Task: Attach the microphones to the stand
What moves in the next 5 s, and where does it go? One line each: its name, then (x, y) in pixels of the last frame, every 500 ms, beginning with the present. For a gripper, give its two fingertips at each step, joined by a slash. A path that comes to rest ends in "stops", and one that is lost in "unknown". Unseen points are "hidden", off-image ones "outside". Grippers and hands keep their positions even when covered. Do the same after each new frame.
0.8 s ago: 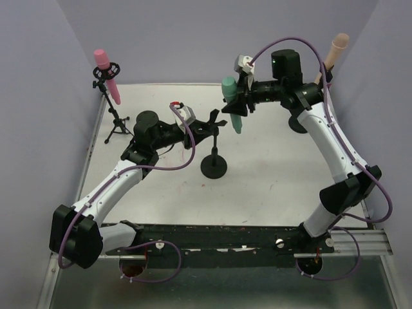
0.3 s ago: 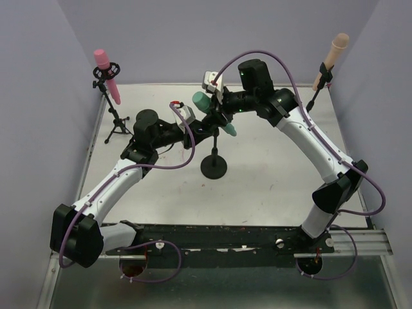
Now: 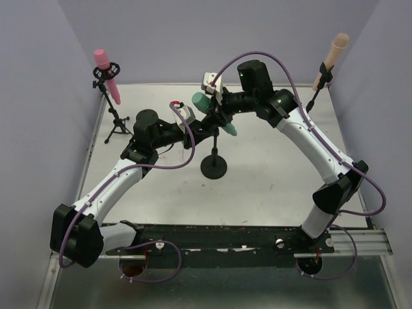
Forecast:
green microphone: (213, 113) (213, 113) (213, 113) (212, 114) (212, 114) (212, 114) (208, 116) (169, 110) (108, 105) (91, 106) (95, 109)
black round-base microphone stand: (214, 153) (214, 153) (214, 153) (214, 153) (214, 153) (214, 153) (207, 154) (176, 148) (132, 147) (119, 146) (120, 146)
robot's left gripper: (209, 126)/(212, 132) (206, 120)/(215, 137) (200, 120)/(212, 141) (195, 132)/(208, 150) (205, 131)/(219, 147) (207, 127)/(221, 142) (214, 134)/(218, 138) (189, 132)/(189, 132) (129, 130)/(129, 130) (108, 129)/(108, 129) (96, 131)/(116, 123)
robot's right gripper: (201, 122)/(203, 111) (201, 124)/(204, 110) (201, 131)/(206, 107) (225, 124)/(230, 100) (253, 152)/(259, 133) (255, 158)/(262, 140) stops

